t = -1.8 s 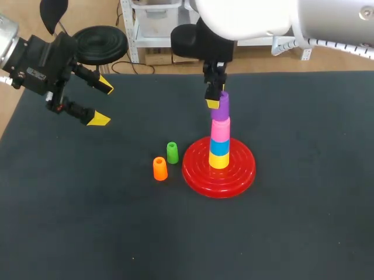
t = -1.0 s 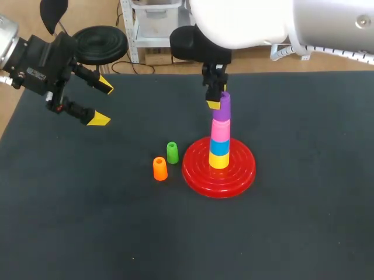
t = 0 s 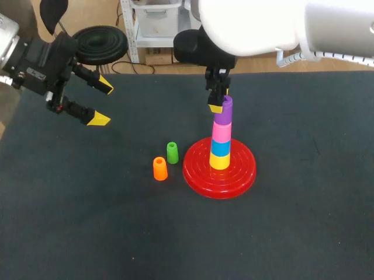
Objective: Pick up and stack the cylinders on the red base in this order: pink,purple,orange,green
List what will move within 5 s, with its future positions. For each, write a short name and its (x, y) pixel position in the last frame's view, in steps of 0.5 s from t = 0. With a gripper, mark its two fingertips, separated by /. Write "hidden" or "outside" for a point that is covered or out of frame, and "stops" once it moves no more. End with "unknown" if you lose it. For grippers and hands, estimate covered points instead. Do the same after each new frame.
robot's right gripper: (218, 111)/(222, 101) (217, 111)/(221, 101) (218, 113)/(222, 103) (219, 113)/(223, 103) (215, 118)/(223, 98) (204, 113)/(212, 82) (183, 111)/(188, 80) (172, 134)/(173, 104) (167, 150)/(169, 121) (163, 165)/(164, 135) (160, 171)/(163, 141)

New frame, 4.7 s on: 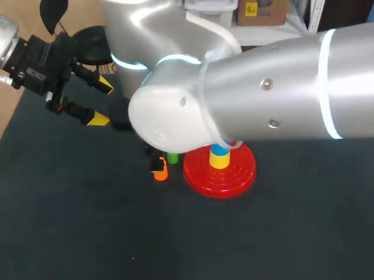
robot's right gripper: (162, 170)/(164, 140) (160, 169)/(163, 139) (163, 162)/(166, 132) (162, 163)/(164, 133) (163, 164)/(162, 134) (160, 166)/(159, 136) (160, 170)/(159, 141) (159, 175)/(158, 146) (160, 177)/(158, 148) (161, 179)/(159, 151) (162, 183)/(160, 155)

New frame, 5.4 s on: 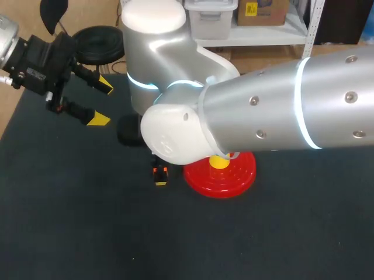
orange cylinder: (160, 169) (160, 169) (160, 169) (160, 164) (160, 155) (162, 144) (168, 126) (176, 103) (185, 80) (197, 63) (212, 60)
robot's right gripper: (162, 183)/(160, 155) (161, 180)/(160, 157) (161, 173)/(160, 163) (161, 168)/(161, 158) (162, 159)/(162, 150) (163, 149)/(163, 139) (165, 138)/(165, 127) (174, 115)/(175, 104) (184, 83)/(185, 72) (201, 62)/(202, 52) (212, 62)/(214, 53)

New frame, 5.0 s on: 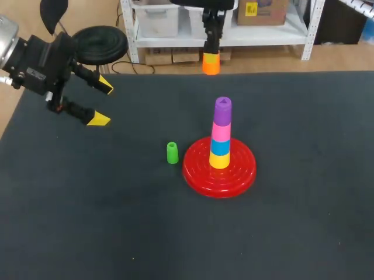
orange cylinder: (212, 60) (219, 68) (223, 78) (225, 84) (225, 89) (224, 91) (224, 92) stops
robot's right gripper: (212, 62)/(214, 53) (219, 70)/(221, 61) (224, 81)/(227, 71) (227, 88)/(230, 78) (225, 91)/(228, 82) (223, 93)/(225, 83) (224, 95)/(227, 86) (225, 97)/(227, 88) (225, 97)/(227, 89) (222, 99)/(229, 73) (205, 100)/(208, 71)

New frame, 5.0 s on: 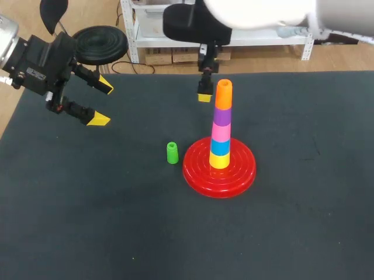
robot's right gripper: (205, 100)/(208, 71) (191, 101)/(192, 75) (186, 112)/(187, 87) (180, 128)/(181, 105) (178, 142)/(179, 118) (172, 155)/(172, 131) (171, 159)/(171, 135) (169, 162)/(170, 137) (171, 166)/(172, 141) (171, 167)/(172, 141) (172, 167)/(173, 143)

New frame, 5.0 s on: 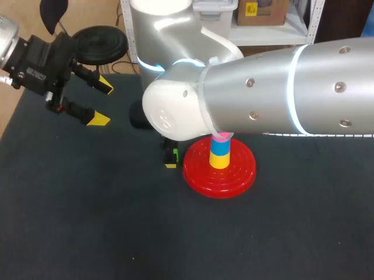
green cylinder: (172, 153) (172, 156) (176, 136) (180, 115) (184, 94) (190, 64) (200, 38) (210, 36) (221, 44) (225, 56) (226, 65)
robot's right gripper: (172, 167)/(173, 143) (173, 159)/(173, 151) (172, 152)/(173, 144) (180, 126)/(181, 117) (185, 96)/(186, 87) (191, 61)/(192, 51) (200, 34)/(202, 25) (214, 31)/(216, 24) (221, 42)/(224, 35) (228, 52)/(230, 44) (227, 63)/(230, 55)

